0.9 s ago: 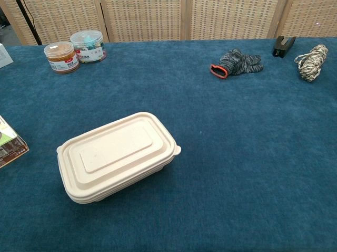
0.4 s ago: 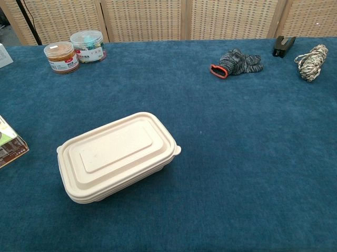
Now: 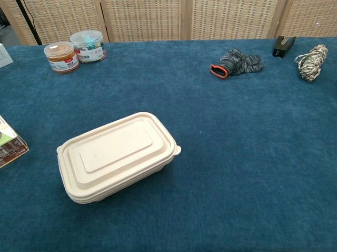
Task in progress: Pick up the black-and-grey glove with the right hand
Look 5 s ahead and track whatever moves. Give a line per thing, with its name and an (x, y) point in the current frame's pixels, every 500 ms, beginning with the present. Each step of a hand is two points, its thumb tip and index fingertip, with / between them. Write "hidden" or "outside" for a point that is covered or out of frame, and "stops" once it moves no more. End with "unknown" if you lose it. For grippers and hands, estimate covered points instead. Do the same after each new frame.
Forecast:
black-and-grey glove: (236, 64) (236, 64) (236, 64) (236, 64) (237, 65) (239, 66) (242, 66) (240, 65) (239, 65) (241, 69) (243, 63)
right robot hand: outside (332, 72)/(312, 29) (264, 72)/(252, 40) (246, 68)/(235, 48) (251, 67)/(234, 57) (258, 66)/(238, 61) (259, 70)/(237, 66) (256, 78)/(234, 55) (250, 82)/(234, 54) (243, 76)/(238, 60) (240, 66)/(239, 51)

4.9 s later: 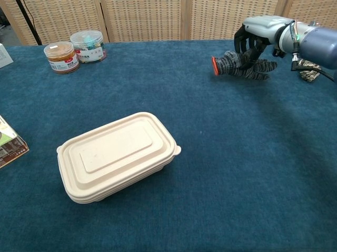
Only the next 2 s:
black-and-grey glove: (243, 65) (241, 54) (213, 66) (207, 57) (198, 61)
right robot hand: (240, 68)/(238, 53) (240, 57)/(241, 41) (217, 69)/(215, 50) (210, 59)/(209, 39) (196, 62)/(197, 41)
left robot hand: outside outside (0, 113)/(24, 51) (19, 121)/(76, 58) (64, 124)/(121, 60)

